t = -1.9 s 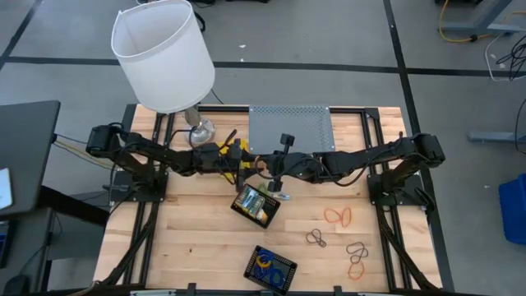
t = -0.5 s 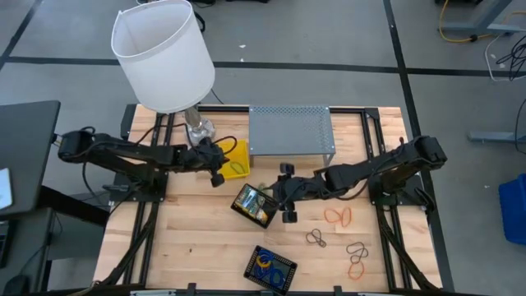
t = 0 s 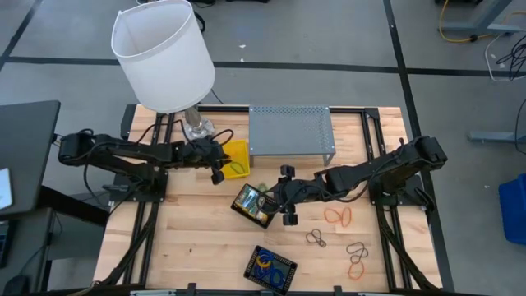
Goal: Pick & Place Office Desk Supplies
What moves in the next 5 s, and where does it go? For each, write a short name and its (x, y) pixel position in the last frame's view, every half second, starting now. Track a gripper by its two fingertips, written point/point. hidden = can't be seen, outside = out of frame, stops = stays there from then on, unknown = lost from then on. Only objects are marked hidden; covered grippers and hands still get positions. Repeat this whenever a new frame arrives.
orange rubber band: (332, 215) (332, 215) hidden hidden hidden hidden hidden (254, 197) (248, 197) (242, 197) (242, 197)
robot's left gripper: (231, 158)/(232, 161) (240, 159)/(241, 172) (239, 166)/(236, 179) (237, 168)/(233, 181) (237, 168)/(233, 181) (237, 168)/(233, 181) (237, 168)/(233, 181) (235, 176)/(229, 190) (238, 180)/(231, 194) (250, 190)/(242, 203) (250, 198)/(246, 203)
robot's right gripper: (269, 204)/(268, 192) (274, 204)/(274, 192) (312, 224)/(312, 213) (331, 229)/(333, 219) (332, 221)/(334, 214) (324, 219)/(324, 219) (288, 208)/(288, 208) (254, 196)/(254, 196) (244, 200)/(244, 200) stops

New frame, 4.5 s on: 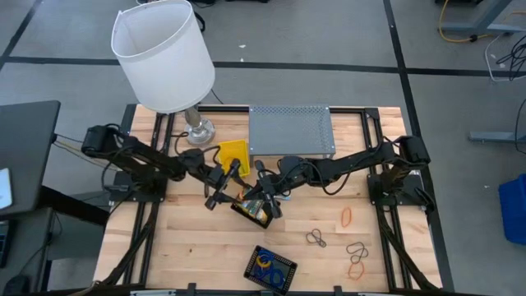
orange rubber band: (242, 197) (242, 197) (242, 197) (242, 186) (238, 168) (235, 160) stops
robot's left gripper: (250, 190)/(242, 203) (250, 198)/(246, 203) (248, 201)/(248, 201) (249, 187)/(249, 188) (236, 164)/(236, 164) (237, 159)/(237, 160) (237, 157)/(240, 168) (241, 162)/(239, 176) (239, 171)/(233, 185) stops
robot's right gripper: (242, 200)/(242, 200) (243, 199)/(243, 199) (243, 199)/(242, 195) (244, 199)/(241, 184) (252, 211)/(248, 199) (255, 213)/(252, 201) (256, 213)/(254, 201) (279, 226)/(277, 215) (312, 246)/(313, 235) (315, 243)/(316, 232) (309, 247)/(310, 238)

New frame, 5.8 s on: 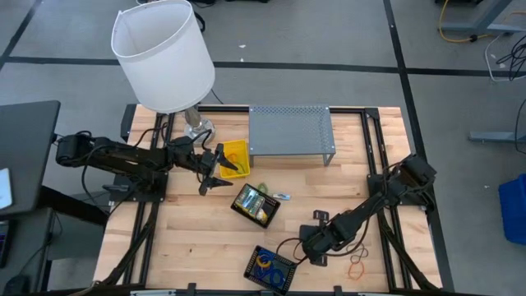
twisted dark rubber band: hidden hidden hidden hidden hidden (238, 187) (233, 187) (230, 187) (232, 187) (239, 179) (238, 167)
robot's left gripper: (239, 170)/(234, 184) (239, 170)/(234, 184) (239, 173)/(233, 187) (238, 173)/(232, 188) (238, 176)/(232, 192) (242, 176)/(237, 191) (244, 181)/(238, 194) (250, 184)/(246, 194) (249, 189)/(249, 189) (246, 178)/(246, 178) (238, 160)/(238, 160)
robot's right gripper: (313, 240)/(313, 240) (297, 237)/(297, 237) (283, 213)/(283, 213) (270, 190)/(270, 190) (249, 184)/(249, 184) (239, 186)/(239, 186) (233, 189)/(233, 189) (230, 188)/(230, 188) (231, 188)/(231, 184) (240, 201)/(238, 186) (262, 215)/(260, 202)

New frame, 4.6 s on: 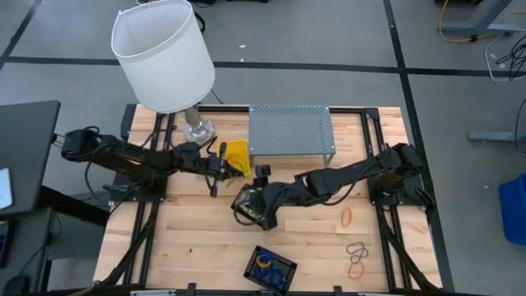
twisted dark rubber band: (241, 177) (237, 164) (235, 159) (235, 164) (237, 167) stops
robot's left gripper: (244, 175)/(244, 175) (237, 156)/(237, 156) (237, 153)/(237, 154) (237, 150)/(239, 161) (239, 148)/(239, 159) (247, 161)/(240, 173) (239, 169)/(234, 182) (240, 175)/(236, 187) stops
robot's right gripper: (244, 205)/(242, 190) (265, 216)/(263, 203) (268, 221)/(266, 208) (271, 221)/(269, 208) (288, 219)/(287, 206) (313, 225)/(313, 214) (319, 229)/(320, 218) (331, 230)/(333, 219) (346, 233)/(348, 223) (344, 226)/(346, 219) (334, 229)/(334, 229)

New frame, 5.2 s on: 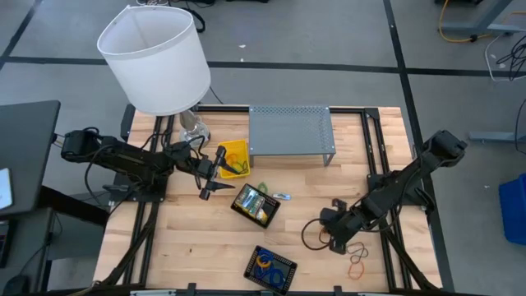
robot's left gripper: (240, 175)/(236, 187) (240, 175)/(236, 187) (240, 175)/(236, 188) (240, 175)/(236, 187) (240, 175)/(236, 187) (240, 175)/(235, 187) (247, 175)/(242, 188) (259, 172)/(255, 185) (259, 170)/(257, 182) (259, 172)/(255, 185) (259, 170)/(257, 179)
robot's right gripper: (324, 231)/(324, 231) (317, 226)/(317, 226) (327, 230)/(328, 221) (328, 221)/(328, 221) (308, 219)/(308, 219) (279, 190)/(279, 190) (258, 171)/(258, 171) (255, 169)/(255, 169) (256, 173)/(256, 173) stops

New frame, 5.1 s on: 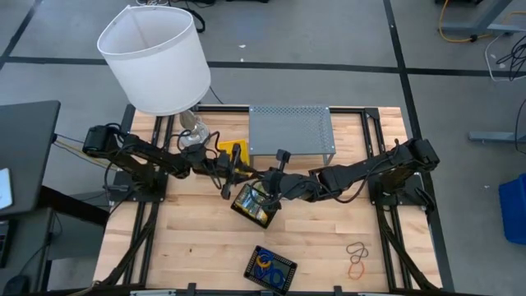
orange rubber band: (251, 175) (251, 176) (245, 176) (240, 164) stops
robot's left gripper: (258, 172)/(257, 177) (257, 179)/(257, 179) (246, 175)/(246, 175) (240, 161)/(240, 162) (241, 160)/(241, 162) (240, 154)/(242, 166) (246, 175)/(239, 190) (248, 189)/(238, 204) (251, 184)/(243, 200) stops
robot's right gripper: (253, 173)/(253, 173) (251, 188)/(252, 183) (264, 203)/(265, 190) (277, 213)/(278, 202) (280, 219)/(280, 207) (283, 220)/(283, 208) (309, 237)/(310, 227) (329, 262)/(330, 252) (357, 266)/(357, 255) (359, 268)/(359, 259) (361, 268)/(361, 268)

